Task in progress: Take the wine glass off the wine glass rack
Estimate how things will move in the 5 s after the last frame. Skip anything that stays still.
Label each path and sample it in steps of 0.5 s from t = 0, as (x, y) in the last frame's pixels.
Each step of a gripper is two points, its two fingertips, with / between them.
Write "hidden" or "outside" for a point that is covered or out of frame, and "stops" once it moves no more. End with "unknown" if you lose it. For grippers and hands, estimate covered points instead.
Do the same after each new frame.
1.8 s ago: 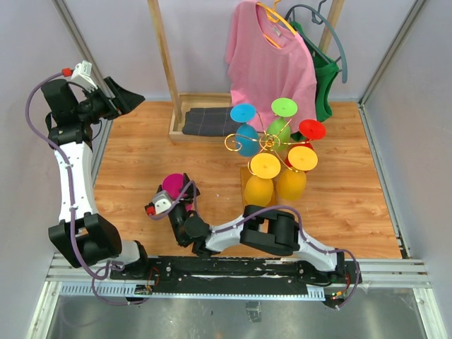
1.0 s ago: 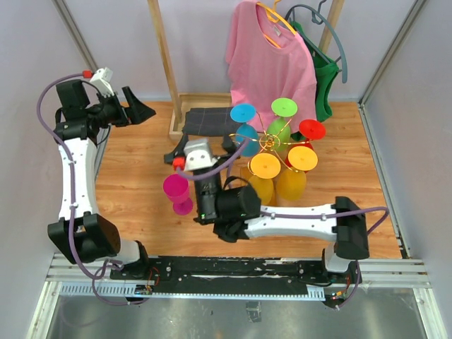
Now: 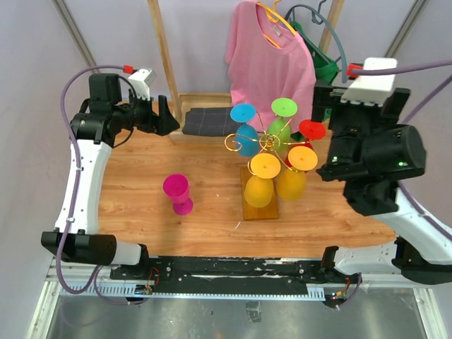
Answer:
robot's left gripper: (161, 119)/(180, 125) (181, 103)/(200, 108) (182, 95)/(202, 101) (196, 81)/(216, 88) (207, 93)/(225, 95) (221, 114)/(231, 105) (227, 116)/(232, 105) (231, 119)/(234, 108) (233, 120)/(236, 111) (235, 121)/(237, 114) (237, 119)/(237, 119)
robot's right gripper: (332, 90)/(380, 95) (310, 84)/(357, 85) (233, 39)/(273, 21) (311, 65)/(345, 62) (361, 93)/(403, 95) (356, 121)/(396, 126) (358, 130)/(397, 135) (358, 131)/(397, 136) (358, 133)/(398, 138) stops

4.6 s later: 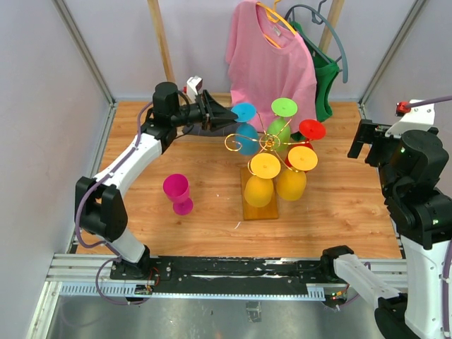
blue plastic wine glass: (246, 131) (246, 126) (246, 120) (247, 119) (249, 122) (251, 127) (250, 132) (240, 130) (226, 116) (215, 93) (217, 66)
robot's left gripper: (236, 121)/(237, 116) (237, 119)/(237, 119) (238, 118)/(238, 118) (239, 115)/(239, 115) (243, 115)/(243, 115) (245, 121)/(245, 121) (242, 125)/(242, 125) (230, 126)/(230, 126) (211, 122)/(211, 122) (193, 104)/(193, 104) (196, 73)/(196, 73)
robot's right gripper: (358, 134)/(398, 139) (359, 135)/(399, 141) (359, 136)/(399, 141) (358, 137)/(398, 142) (358, 137)/(398, 142) (357, 138)/(396, 143) (354, 137)/(393, 142) (352, 135)/(390, 139) (345, 132)/(383, 135) (327, 125)/(361, 124) (305, 105)/(336, 98)

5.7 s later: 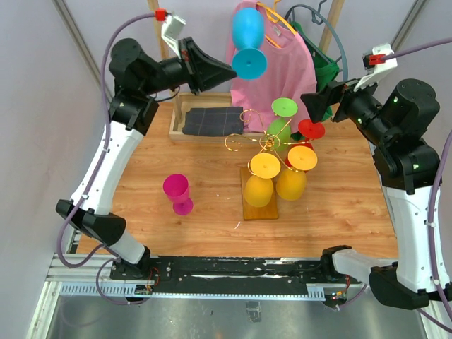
blue plastic wine glass: (249, 40) (245, 57) (242, 67) (238, 69) (242, 71) (248, 75) (255, 81) (261, 87) (264, 92) (272, 91) (293, 75)
robot's left gripper: (236, 71)/(236, 71) (237, 100)/(237, 100) (224, 105)/(224, 105) (217, 103)/(217, 103) (214, 104)/(214, 104) (218, 108)/(218, 108) (222, 109)/(222, 109) (226, 112)/(226, 112) (228, 111)/(228, 111) (230, 96)/(226, 117) (214, 63)/(222, 90)
robot's right gripper: (303, 95)/(334, 84) (308, 84)/(340, 74) (298, 70)/(324, 70) (287, 65)/(309, 65) (278, 84)/(300, 62) (275, 86)/(292, 54) (272, 96)/(284, 62) (274, 101)/(283, 72) (266, 104)/(270, 85) (269, 100)/(269, 98) (287, 88)/(288, 87)

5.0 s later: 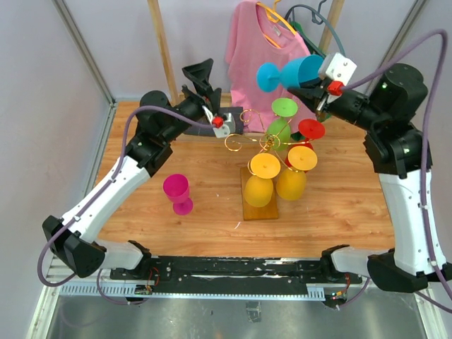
blue plastic wine glass: (295, 73) (381, 77) hidden (369, 123) (357, 140) (349, 148) (345, 153) stops
robot's left gripper: (212, 60)/(221, 88) (192, 50)/(209, 77) (187, 53)/(206, 80) (176, 47)/(206, 69) (179, 59)/(209, 74) (179, 62)/(208, 77) (179, 64)/(208, 79) (180, 64)/(209, 80) (184, 74)/(211, 90) (208, 97)/(230, 117) (207, 87)/(232, 103)
robot's right gripper: (290, 87)/(291, 85) (357, 78)/(359, 76) (378, 107)/(380, 106) (361, 121)/(362, 121) (348, 134)/(349, 134) (342, 140)/(343, 140) (340, 144)/(342, 144) (336, 146)/(346, 146) (344, 126)/(365, 125) (359, 125)/(384, 124) (337, 114)/(353, 119)

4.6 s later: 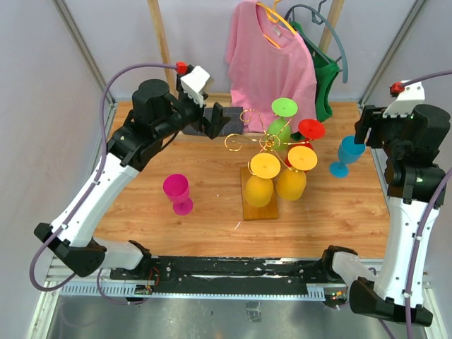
robot's left gripper: (208, 96)/(231, 116) (207, 88)/(232, 103) (207, 88)/(232, 103) (207, 90)/(232, 104) (207, 90)/(232, 104) (211, 92)/(235, 107) (215, 103)/(237, 119) (217, 97)/(240, 112) (218, 96)/(241, 110) (214, 96)/(237, 111) (214, 96)/(237, 111)
robot's right gripper: (357, 123)/(381, 123) (336, 112)/(351, 118) (329, 121)/(338, 129) (326, 133)/(333, 141) (319, 156)/(325, 163) (319, 156)/(325, 163) (319, 171)/(326, 179) (311, 174)/(315, 182) (308, 123)/(311, 132) (284, 150)/(288, 155) (272, 170)/(277, 175)

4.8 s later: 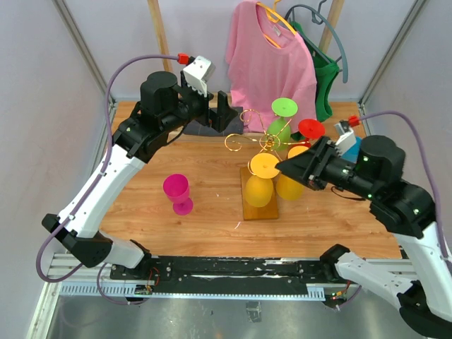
yellow plastic wine glass: (261, 182) (260, 181) (260, 181) (260, 181) (262, 179) (266, 176) (263, 176) (261, 176) (260, 176) (257, 177) (253, 178)
robot's right gripper: (277, 164)/(282, 169) (277, 170)/(282, 175) (274, 173)/(279, 178) (272, 170)/(276, 174) (271, 170)/(274, 174) (271, 169)/(272, 169) (269, 170)/(270, 170) (269, 169)/(269, 170) (267, 168)/(268, 168) (268, 167)/(268, 168) (264, 172)/(264, 172)

